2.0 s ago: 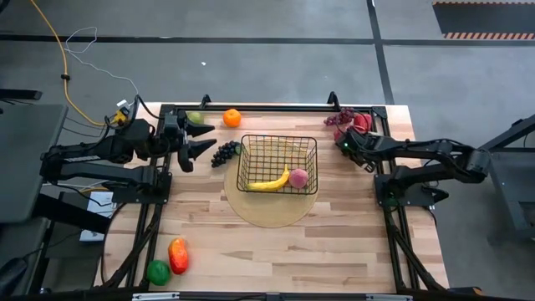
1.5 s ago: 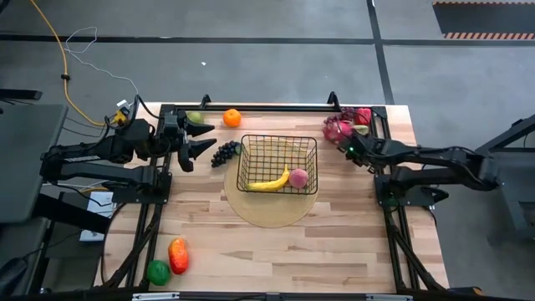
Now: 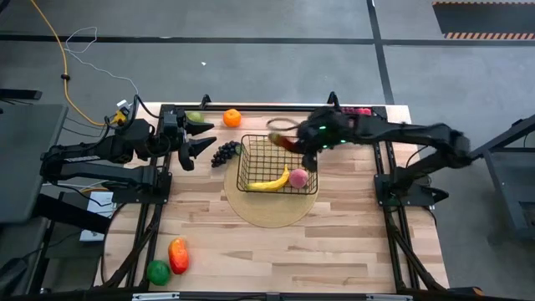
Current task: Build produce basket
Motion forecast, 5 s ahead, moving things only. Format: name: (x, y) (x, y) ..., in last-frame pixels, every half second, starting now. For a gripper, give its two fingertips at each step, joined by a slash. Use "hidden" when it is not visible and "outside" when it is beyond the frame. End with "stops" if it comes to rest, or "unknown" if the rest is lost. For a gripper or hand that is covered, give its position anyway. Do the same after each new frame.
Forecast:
red chili pepper: (283, 143) (280, 153) (277, 163) stops
robot's left gripper: (214, 126)/(217, 137) (214, 126)/(217, 137) (214, 126)/(217, 137) (214, 126)/(217, 137) (214, 126)/(217, 137) (214, 126)/(217, 137) (214, 126)/(217, 138) (214, 126)/(217, 138) (218, 125)/(222, 138) (219, 126)/(223, 144) (228, 167)/(222, 189)
robot's right gripper: (290, 152)/(291, 150) (287, 167)/(287, 165) (287, 171)/(287, 169) (287, 165)/(288, 163) (288, 163)/(290, 155) (303, 161)/(306, 151) (310, 151)/(312, 144) stops

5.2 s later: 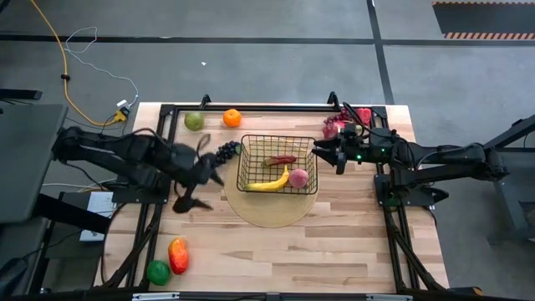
red-orange mango: (178, 256) (178, 256) (178, 256) (178, 256) (179, 256) (179, 257) (182, 253) (199, 216) (227, 158) (245, 146) (265, 152)
robot's left gripper: (223, 187)/(212, 210) (194, 229)/(175, 247) (184, 243)/(164, 257) (187, 242)/(166, 255) (189, 245)/(168, 257) (190, 244)/(170, 256) (190, 244)/(176, 253) (202, 208)/(191, 221) (230, 139)/(234, 156) (243, 142)/(246, 155) (261, 143)/(266, 157)

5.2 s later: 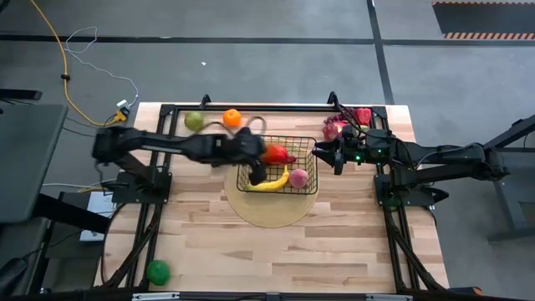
red-orange mango: (273, 154) (273, 159) (273, 163) (272, 167) stops
robot's left gripper: (266, 148)/(271, 163) (266, 158)/(270, 172) (266, 158)/(270, 173) (264, 157)/(268, 175) (261, 144)/(265, 166) (246, 126)/(250, 149) (239, 134)/(242, 151) stops
robot's right gripper: (312, 152)/(314, 145) (312, 151)/(314, 145) (312, 151)/(314, 145) (312, 151)/(314, 145) (312, 151)/(314, 145) (312, 151)/(314, 145) (312, 151)/(314, 145) (346, 105)/(356, 106) (353, 104)/(364, 106) (356, 111)/(366, 114) (361, 106)/(369, 111)

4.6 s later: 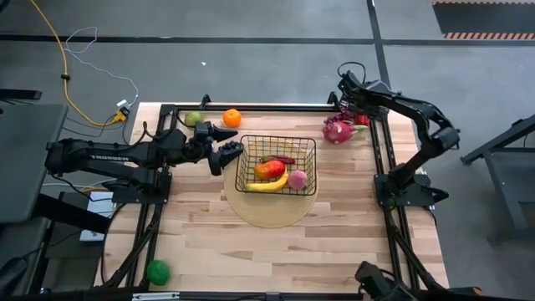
red bell pepper: (362, 117) (362, 117) (364, 127) (366, 137) (368, 146) (368, 147) (369, 149) (369, 154) (369, 158) (367, 157) (337, 188)
robot's right gripper: (358, 109)/(367, 113) (362, 109)/(369, 114) (362, 121)/(364, 122) (366, 131)/(366, 131) (361, 147)/(370, 149) (368, 140)/(384, 143) (365, 139)/(381, 143) (360, 145)/(376, 148) (361, 152)/(377, 153) (363, 153)/(374, 153) (362, 145)/(370, 146)

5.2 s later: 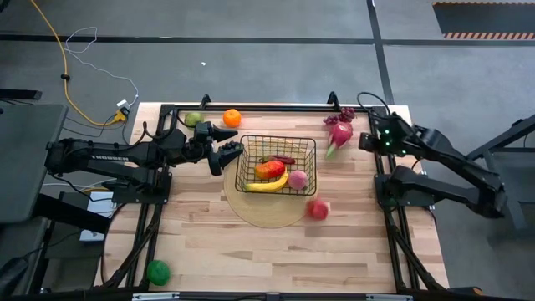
red bell pepper: (317, 210) (293, 237) (289, 237) (289, 237) (289, 237) (289, 237) (289, 237) (289, 237) (289, 234) (290, 229) (297, 226)
robot's right gripper: (363, 145)/(369, 147) (353, 143)/(358, 144) (335, 135)/(338, 133) (323, 168)/(317, 157) (306, 211)/(302, 193) (303, 236)/(291, 220) (302, 240)/(288, 229) (299, 239)/(285, 228) (299, 238)/(285, 228) (295, 237)/(284, 228) (309, 227)/(302, 219)

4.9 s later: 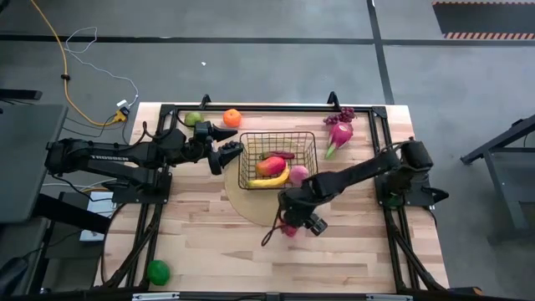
red bell pepper: (290, 225) (324, 232) (304, 173) (299, 158) (293, 143) (292, 150) (293, 153) (295, 157) stops
robot's left gripper: (238, 132)/(243, 148) (238, 132)/(243, 148) (238, 132)/(243, 148) (238, 134)/(241, 156) (236, 134)/(239, 157) (235, 132)/(239, 154) (235, 132)/(239, 154) (235, 132)/(239, 154) (235, 132)/(239, 154) (235, 131)/(239, 153) (237, 153)/(242, 169)
robot's right gripper: (300, 227)/(293, 219) (332, 233)/(325, 224) (310, 184)/(310, 170) (304, 158)/(307, 146) (296, 154)/(300, 143) (295, 157)/(300, 147) (295, 161)/(300, 151) (294, 164)/(303, 146) (295, 156)/(304, 138) (308, 153)/(314, 135) (308, 154)/(314, 136)

